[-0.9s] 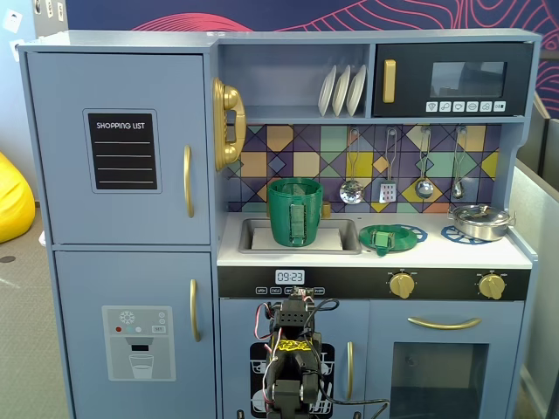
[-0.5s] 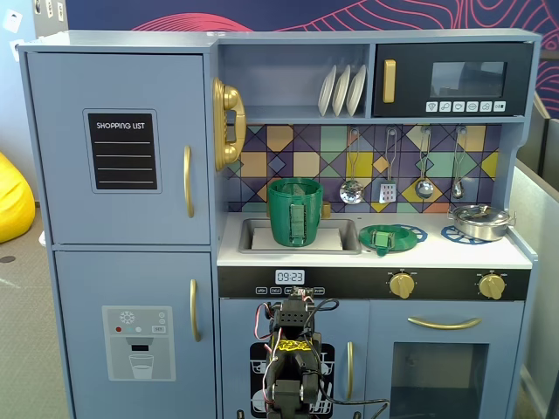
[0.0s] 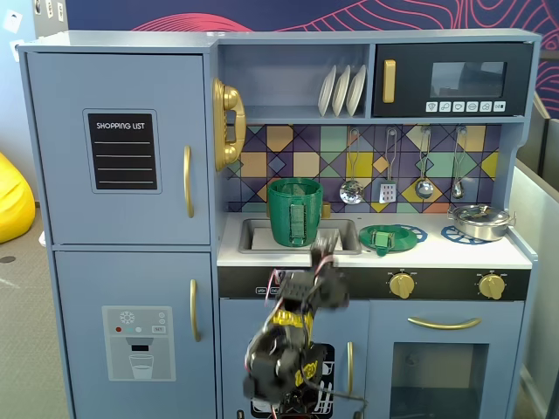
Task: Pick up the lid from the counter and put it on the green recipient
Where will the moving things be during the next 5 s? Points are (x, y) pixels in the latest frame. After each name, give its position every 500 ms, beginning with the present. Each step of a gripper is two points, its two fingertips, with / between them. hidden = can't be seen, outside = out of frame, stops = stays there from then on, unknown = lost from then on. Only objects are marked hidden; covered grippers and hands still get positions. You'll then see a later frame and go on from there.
green plastic lid: (388, 238) (388, 238) (388, 238) (381, 228) (363, 201) (340, 178) (300, 173) (294, 176) (294, 184) (292, 185) (290, 186)
black robot gripper: (337, 282)/(325, 281) (373, 257)/(354, 254) (390, 242)/(372, 240) (382, 229)/(370, 228) (363, 202)/(352, 201) (341, 179)/(329, 179) (309, 174)/(297, 174) (303, 176)/(292, 176) (303, 183)/(291, 183) (303, 185)/(290, 185) (311, 192)/(290, 193)

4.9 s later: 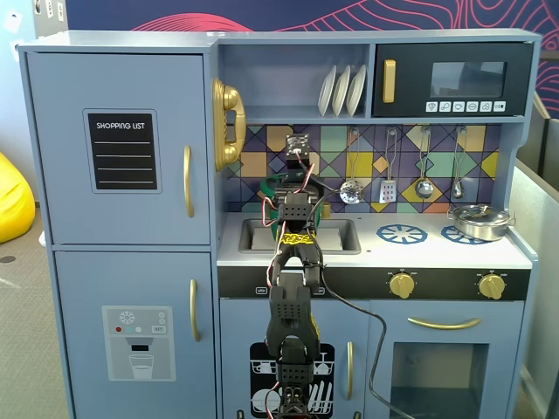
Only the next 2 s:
black robot gripper: (312, 184)/(290, 185) (308, 224)/(291, 224) (305, 259)/(291, 259) (302, 286)/(293, 286) (300, 307)/(294, 307)

